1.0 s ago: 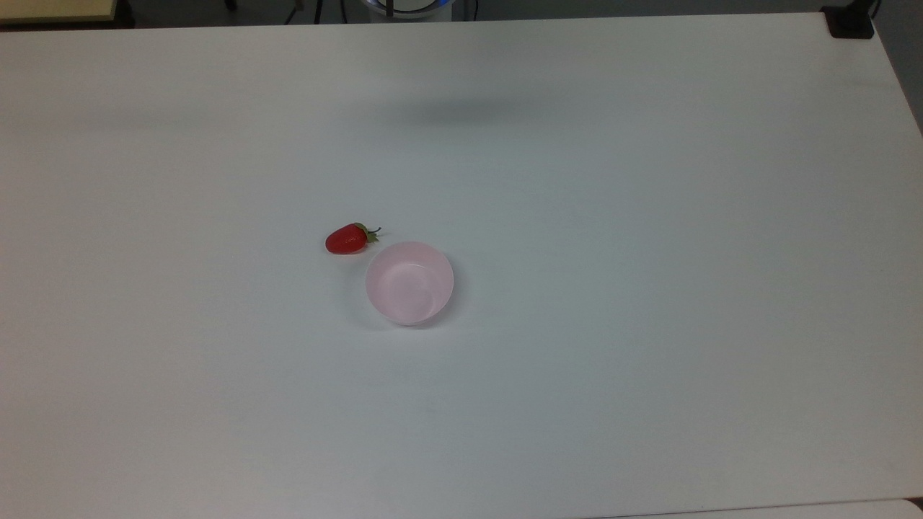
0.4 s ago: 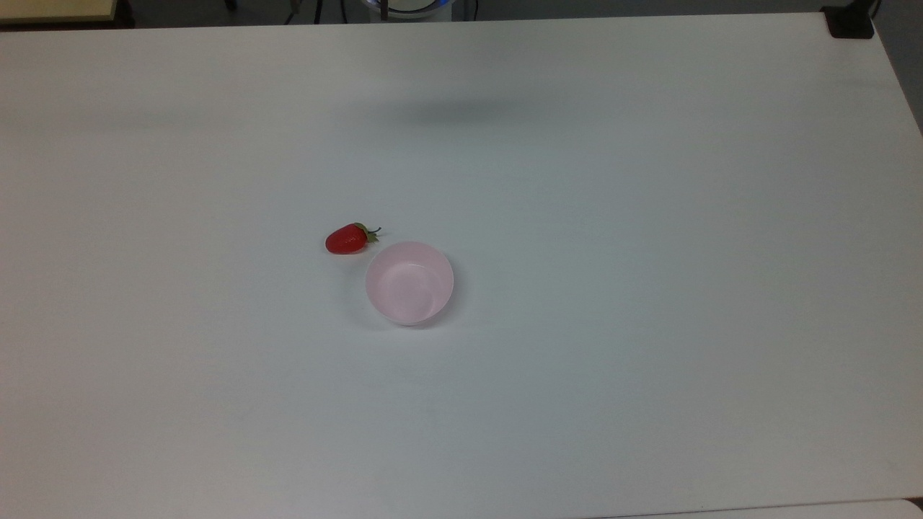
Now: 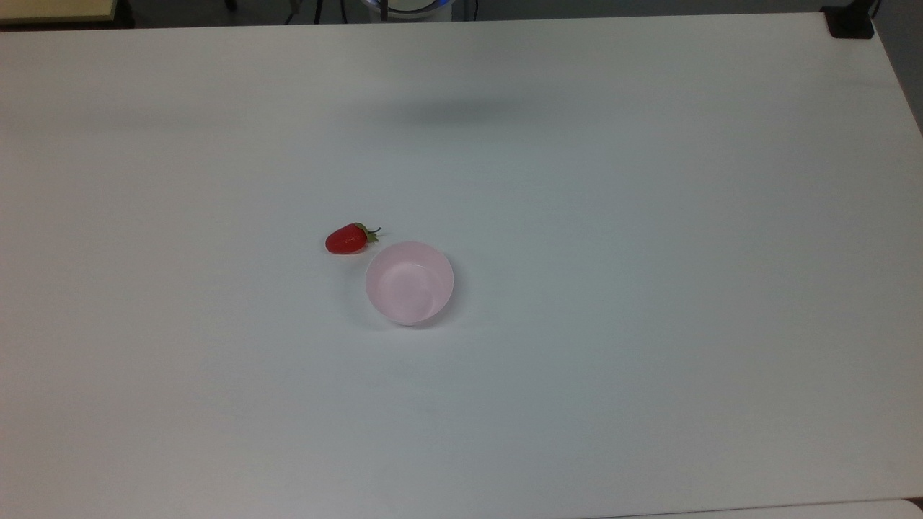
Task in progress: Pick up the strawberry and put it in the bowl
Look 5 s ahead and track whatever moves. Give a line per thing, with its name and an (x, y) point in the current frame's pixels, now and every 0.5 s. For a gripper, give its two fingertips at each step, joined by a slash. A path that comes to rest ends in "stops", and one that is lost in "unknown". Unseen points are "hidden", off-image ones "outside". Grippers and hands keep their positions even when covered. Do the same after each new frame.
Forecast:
gripper: (299, 8)/(379, 14) (291, 23)/(371, 28) (275, 86)/(349, 69) (302, 180)/(354, 141) (316, 231)/(351, 183) (332, 259)/(362, 214) (330, 251)/(346, 227) (330, 254)/(354, 223) (335, 256)/(364, 221) (343, 259)/(363, 236) (314, 254)/(336, 234)

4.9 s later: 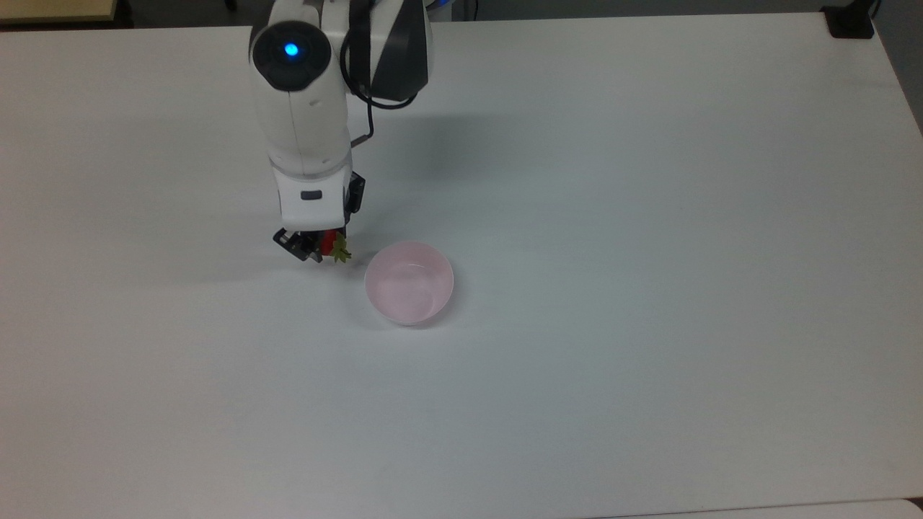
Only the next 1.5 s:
red strawberry: (330, 242) (375, 244) (407, 271) (402, 282)
gripper: (318, 256)/(338, 236) (350, 253)/(379, 238) (398, 279)/(429, 271) (376, 282)/(437, 269)

